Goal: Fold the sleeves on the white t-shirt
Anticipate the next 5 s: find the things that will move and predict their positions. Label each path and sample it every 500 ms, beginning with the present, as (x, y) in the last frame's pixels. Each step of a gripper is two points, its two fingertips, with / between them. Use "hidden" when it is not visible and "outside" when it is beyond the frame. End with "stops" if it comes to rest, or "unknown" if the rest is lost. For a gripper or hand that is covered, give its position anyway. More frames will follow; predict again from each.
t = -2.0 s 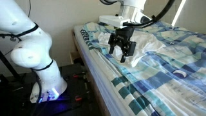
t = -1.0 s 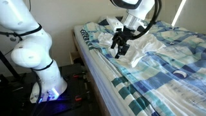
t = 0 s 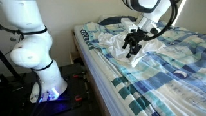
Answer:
gripper: (128, 58)/(124, 49) (134, 63)/(129, 54) (136, 64)/(132, 58) (136, 59)/(135, 58) (134, 51)/(134, 50) (129, 42)/(129, 41) (127, 39)/(126, 39) (124, 42)/(123, 42) (124, 42)/(124, 41) (127, 45)/(126, 44) (133, 44)/(127, 41)

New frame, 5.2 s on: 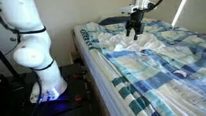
gripper: (135, 40)/(128, 36) (122, 26)/(116, 23) (114, 19)/(106, 18) (113, 19)/(105, 18) (115, 19)/(105, 18) (115, 17)/(105, 18) (114, 19)/(104, 20) (113, 21)/(104, 21) (110, 27)/(102, 28) (106, 31)/(99, 30) (105, 33)/(97, 32)

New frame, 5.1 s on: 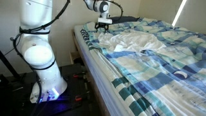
gripper: (105, 33)/(97, 33) (104, 35)/(99, 35) (103, 35)/(102, 35) (104, 34)/(102, 34) (103, 34)/(103, 34) (104, 33)/(103, 33) (103, 33)/(103, 33) (105, 31)/(104, 31) (105, 26)/(105, 26) (105, 28)/(105, 28) (104, 30)/(104, 30)

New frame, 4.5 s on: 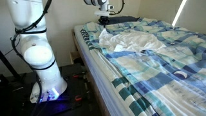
gripper: (105, 28)/(105, 28) (104, 30)/(104, 30) (104, 30)/(104, 30) (104, 31)/(104, 31) (109, 30)/(108, 30) (108, 30)/(108, 30) (107, 33)/(107, 33) (107, 34)/(106, 34) (108, 33)/(108, 33) (112, 33)/(112, 33) (112, 38)/(112, 38)

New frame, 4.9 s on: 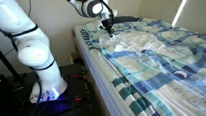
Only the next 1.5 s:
gripper: (112, 37)/(112, 37) (114, 44)/(114, 44) (115, 45)/(114, 43) (116, 39)/(111, 35)

